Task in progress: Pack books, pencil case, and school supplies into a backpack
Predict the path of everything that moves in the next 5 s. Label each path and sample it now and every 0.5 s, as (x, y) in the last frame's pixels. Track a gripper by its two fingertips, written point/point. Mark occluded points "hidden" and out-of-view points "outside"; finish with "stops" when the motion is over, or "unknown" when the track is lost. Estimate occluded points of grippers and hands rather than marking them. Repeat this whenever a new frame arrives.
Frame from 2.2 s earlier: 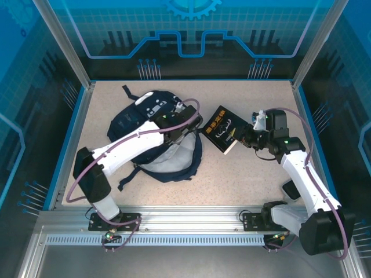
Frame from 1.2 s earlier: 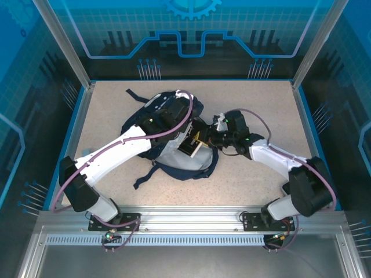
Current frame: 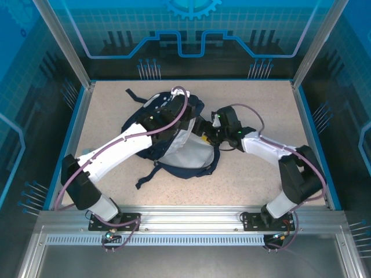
navy blue backpack: (170, 134) (174, 126) (174, 126) (173, 126) (175, 123) stops
left gripper: (190, 116)/(188, 118) (195, 111)/(194, 113) (178, 131)/(178, 134) (164, 147)/(166, 151) (164, 148)/(165, 151) (164, 148)/(165, 151) (161, 149)/(162, 151) (157, 150)/(158, 152) (156, 150)/(157, 152) stops
right gripper: (193, 126)/(197, 135) (220, 134)/(220, 138) (199, 149)/(201, 153) (185, 159)/(187, 163) (196, 148)/(197, 151) (183, 156)/(185, 160) (174, 157)/(176, 161) (176, 155)/(178, 158) (176, 154)/(178, 157) (176, 153)/(178, 156) (184, 154)/(185, 156)

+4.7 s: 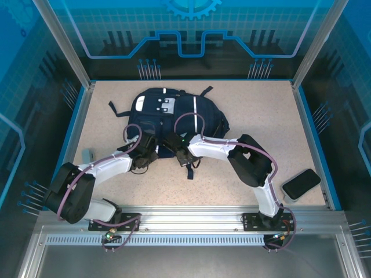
navy blue backpack: (175, 123) (175, 123) (173, 122) (169, 122) (163, 120) (158, 119) (161, 119) (170, 120) (178, 121) (180, 123) (181, 124)
left gripper: (155, 150)/(156, 152) (154, 151)/(154, 153) (150, 149)/(151, 151) (149, 149)/(149, 151) (151, 149)/(151, 152) (153, 150)/(152, 153) (155, 148)/(155, 151) (158, 145)/(157, 148) (160, 141)/(160, 144) (161, 143)/(161, 146) (163, 146)/(162, 150)
right gripper: (176, 153)/(177, 156) (190, 155)/(191, 157) (191, 151)/(192, 154) (188, 150)/(189, 153) (178, 151)/(179, 154) (167, 152)/(169, 155) (170, 155)/(171, 158) (179, 159)/(180, 161) (188, 163)/(189, 165) (184, 163)/(186, 165) (177, 161)/(179, 164)

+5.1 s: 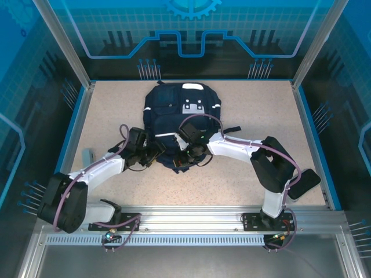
navy blue backpack: (181, 125) (181, 125) (181, 125) (176, 124) (172, 123) (172, 123) (172, 124) (173, 125) (175, 126) (182, 128) (188, 129)
left gripper: (163, 147)/(162, 151) (161, 150)/(161, 153) (158, 151)/(158, 154) (153, 148)/(153, 151) (153, 146)/(152, 150) (154, 149)/(154, 153) (153, 152)/(152, 154) (153, 150)/(152, 153) (153, 149)/(152, 152) (171, 143)/(170, 147) (196, 144)/(194, 150)
right gripper: (176, 161)/(177, 164) (187, 160)/(188, 162) (195, 157)/(196, 159) (186, 156)/(187, 159) (167, 159)/(168, 162) (165, 159)/(167, 162) (170, 157)/(172, 160) (186, 147)/(188, 150) (203, 137)/(204, 140) (215, 128)/(216, 130) (223, 123)/(224, 126)

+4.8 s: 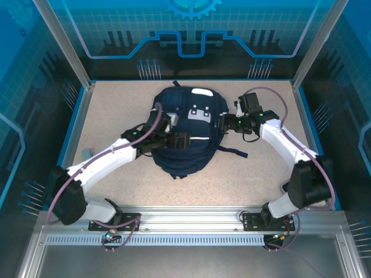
left gripper: (189, 138)/(189, 144) (206, 153)/(202, 159) (202, 152)/(200, 155) (195, 148)/(193, 150) (194, 148)/(192, 150) (195, 148)/(192, 151) (196, 148)/(193, 150) (196, 148)/(194, 150) (197, 148)/(195, 150) (197, 146)/(195, 148) (197, 143)/(194, 146)
right gripper: (221, 122)/(221, 125) (227, 124)/(227, 127) (228, 125)/(229, 129) (219, 120)/(221, 124) (215, 119)/(216, 123) (212, 119)/(213, 123) (212, 121)/(214, 125) (213, 123)/(214, 126) (213, 125)/(214, 127) (207, 132)/(208, 136) (201, 140)/(202, 144)

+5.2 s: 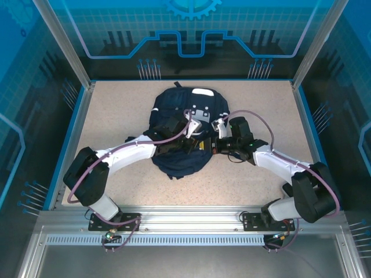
left gripper: (197, 142)/(194, 145) (196, 141)/(194, 144) (195, 140)/(193, 143) (195, 141)/(192, 145) (193, 144)/(192, 149) (192, 148)/(192, 153) (194, 149)/(194, 155) (193, 150)/(193, 153) (188, 152)/(188, 154) (180, 155)/(180, 157) (176, 157)/(176, 159)
right gripper: (199, 144)/(200, 147) (204, 135)/(206, 140) (208, 127)/(211, 134) (202, 126)/(208, 136) (198, 127)/(204, 136) (194, 128)/(200, 137) (192, 128)/(198, 137) (193, 128)/(199, 136) (194, 128)/(200, 136) stops

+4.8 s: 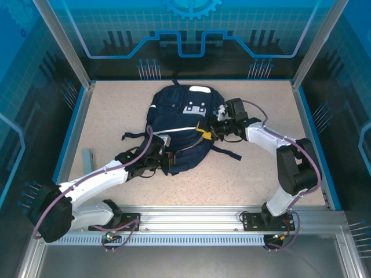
navy blue backpack: (183, 127) (182, 127) (182, 127) (181, 126) (183, 127) (185, 127) (187, 128) (190, 129) (191, 131) (181, 123) (176, 120)
left gripper: (175, 157)/(175, 159) (176, 156)/(176, 158) (178, 155)/(178, 157) (178, 154)/(178, 157) (175, 155)/(175, 157) (179, 154)/(179, 156) (184, 151)/(184, 154) (179, 147)/(179, 149) (167, 141)/(167, 143) (154, 133)/(154, 135) (148, 126)/(150, 133)
right gripper: (197, 128)/(202, 136) (193, 133)/(199, 139) (190, 137)/(195, 143) (188, 140)/(193, 146) (192, 139)/(196, 144) (194, 138)/(198, 143) (197, 138)/(200, 142) (200, 136)/(203, 140) (203, 133)/(206, 137) (192, 125)/(195, 128) (196, 126)/(206, 133)

